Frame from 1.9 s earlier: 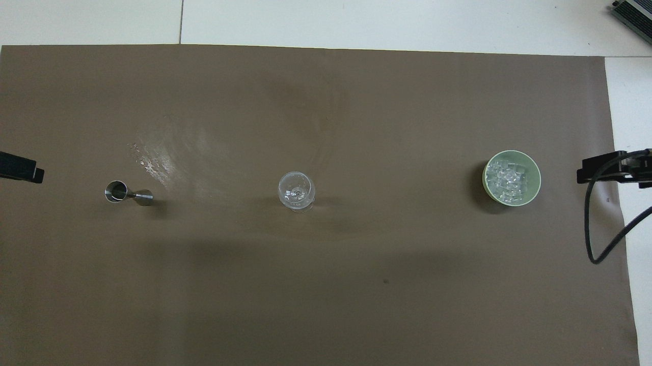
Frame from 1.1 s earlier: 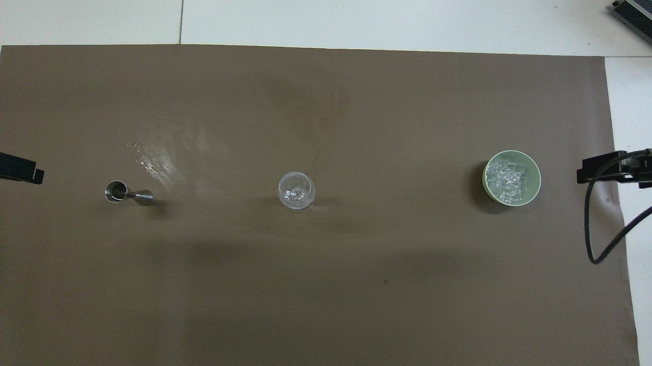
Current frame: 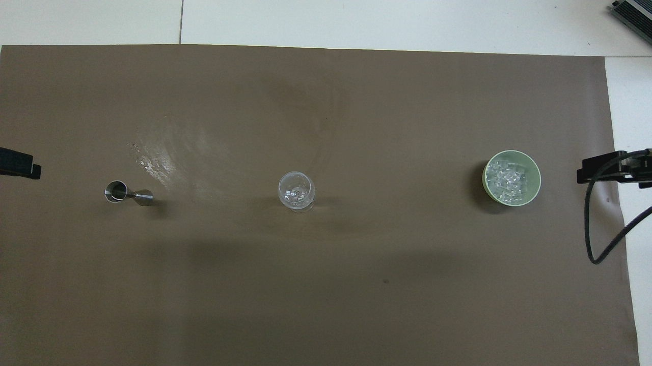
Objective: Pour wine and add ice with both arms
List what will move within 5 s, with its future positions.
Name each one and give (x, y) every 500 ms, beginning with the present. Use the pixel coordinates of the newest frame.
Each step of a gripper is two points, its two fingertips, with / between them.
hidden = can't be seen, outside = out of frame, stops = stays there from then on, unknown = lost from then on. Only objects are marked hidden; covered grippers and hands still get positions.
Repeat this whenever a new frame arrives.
robot's left gripper: (35, 172)/outside (31, 165)/outside (14, 160)/outside (33, 159)/outside (36, 164)/outside (36, 153)/(11, 192) (48, 135)/(43, 181) (49, 136)/(57, 178) (73, 155)/(84, 193) (95, 174)/(107, 209) (110, 183)/(125, 217)

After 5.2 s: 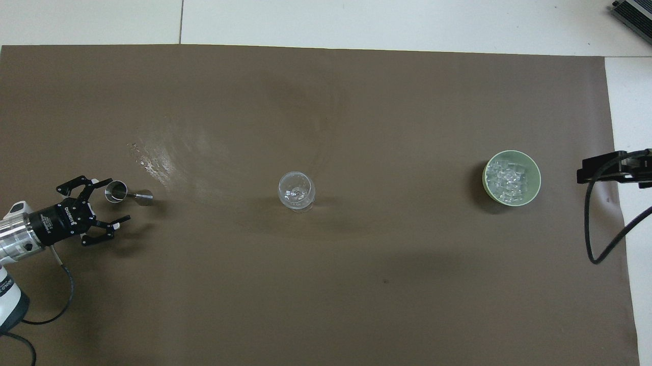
steel jigger: (128, 193) (128, 193) (128, 193) (128, 193) (128, 193) (128, 193) (127, 192) (126, 191) (124, 190) (119, 188) (113, 184)
robot's left gripper: (112, 181)/(129, 214) (113, 179)/(131, 211) (121, 182)/(141, 212) (122, 179)/(143, 208) (124, 176)/(145, 206) (126, 177)/(144, 202) (135, 184)/(140, 191) (133, 184)/(138, 190) (131, 183)/(136, 190) (129, 181)/(134, 188) (120, 175)/(125, 182)

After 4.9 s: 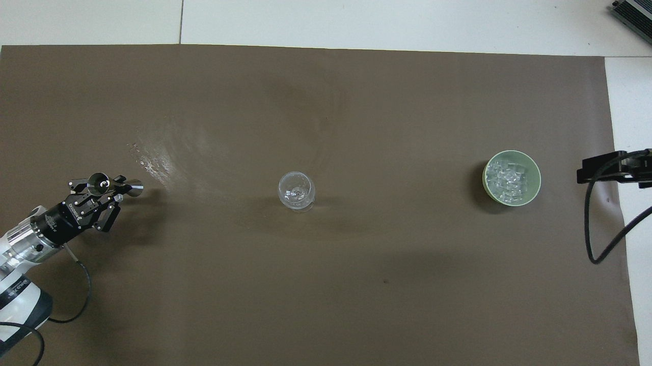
steel jigger: (114, 185) (109, 180) (127, 178) (153, 176) (191, 170) (230, 166) (268, 169) (277, 174) (275, 178) (268, 178) (264, 180)
robot's left gripper: (124, 177)/(128, 184) (121, 171)/(126, 179) (140, 168)/(144, 177) (165, 167)/(168, 177) (203, 163)/(207, 173) (239, 158)/(243, 168) (267, 159)/(271, 168) (271, 161)/(275, 171) (270, 164)/(273, 173) (264, 164)/(266, 172) (262, 167)/(264, 175)

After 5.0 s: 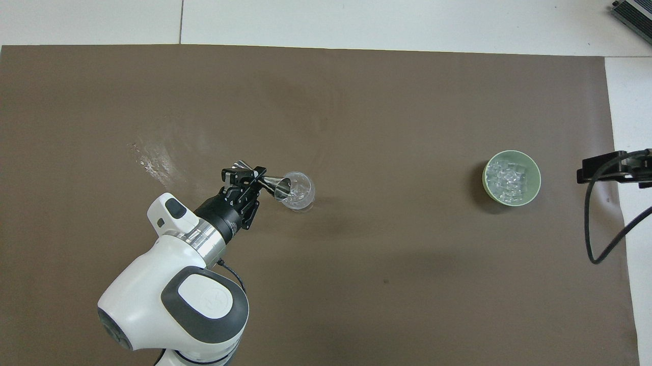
steel jigger: (264, 180) (261, 174) (262, 168) (263, 164) (267, 164) (269, 163) (269, 163) (268, 162) (258, 155) (230, 148) (176, 144)
robot's left gripper: (262, 167)/(264, 175) (261, 161)/(261, 169) (263, 153)/(262, 160) (264, 153)/(262, 159) (270, 153)/(267, 159) (272, 150)/(267, 155) (271, 149)/(266, 154) (271, 150)/(268, 156) (270, 142)/(269, 149) (240, 131)/(243, 140) (184, 132)/(189, 141)
robot's right gripper: (640, 181)/(582, 176) (640, 181)/(582, 176) (640, 181)/(582, 176) (640, 181)/(582, 176) (640, 181)/(582, 176) (640, 181)/(582, 176) (640, 181)/(582, 176) (641, 181)/(583, 176) (606, 175)/(554, 175) (586, 185)/(539, 192) (560, 170)/(521, 186)

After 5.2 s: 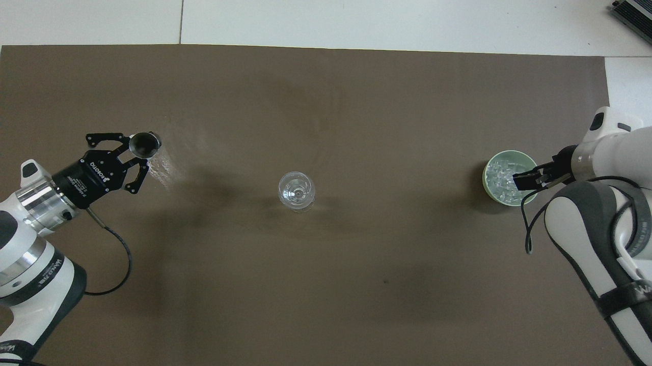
steel jigger: (146, 144) (116, 159) (126, 165) (133, 169) (142, 168) stops
clear ice cube: (507, 186) (507, 186) (507, 186) (507, 186) (507, 186) (507, 186) (510, 179) (512, 165) (504, 157) hidden hidden
robot's left gripper: (153, 132)/(160, 141) (124, 149)/(131, 156) (135, 159)/(140, 166) (141, 161)/(147, 167) (151, 161)/(157, 167) (153, 163)/(158, 168) (142, 158)/(159, 175) (132, 158)/(158, 182) (129, 165)/(156, 190) (108, 166)/(131, 199) (75, 153)/(85, 192)
robot's right gripper: (554, 160)/(517, 177) (534, 161)/(502, 179) (521, 171)/(502, 181) (518, 173)/(503, 182) (519, 172)/(504, 181) (515, 175)/(506, 179) (518, 170)/(511, 174) (529, 160)/(520, 162) (510, 157)/(500, 157) (470, 150)/(460, 149) (401, 146)/(390, 143)

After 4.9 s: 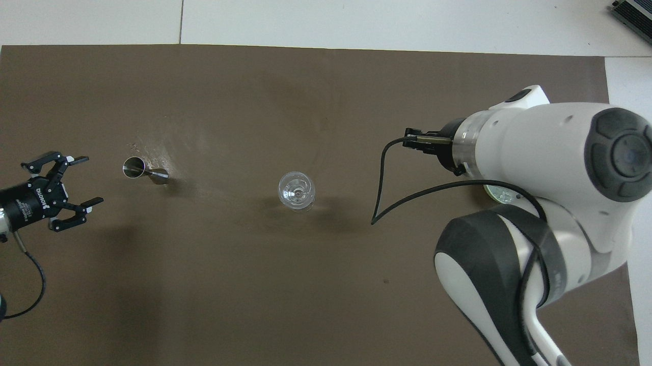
robot's left gripper: (86, 158)/(100, 196) (28, 138)/(26, 179) outside outside (2, 154)/outside (10, 158)/outside (31, 173)/outside (22, 175)/outside stops
robot's right gripper: (424, 143)/(414, 141) (343, 159)/(333, 156) (305, 172)/(295, 169) (301, 179)/(291, 176) (301, 179)/(291, 176) (307, 180)/(285, 175) (323, 178)/(281, 168) (402, 144)/(360, 130) (489, 140)/(443, 128) (558, 155)/(507, 146) (600, 167)/(544, 162)

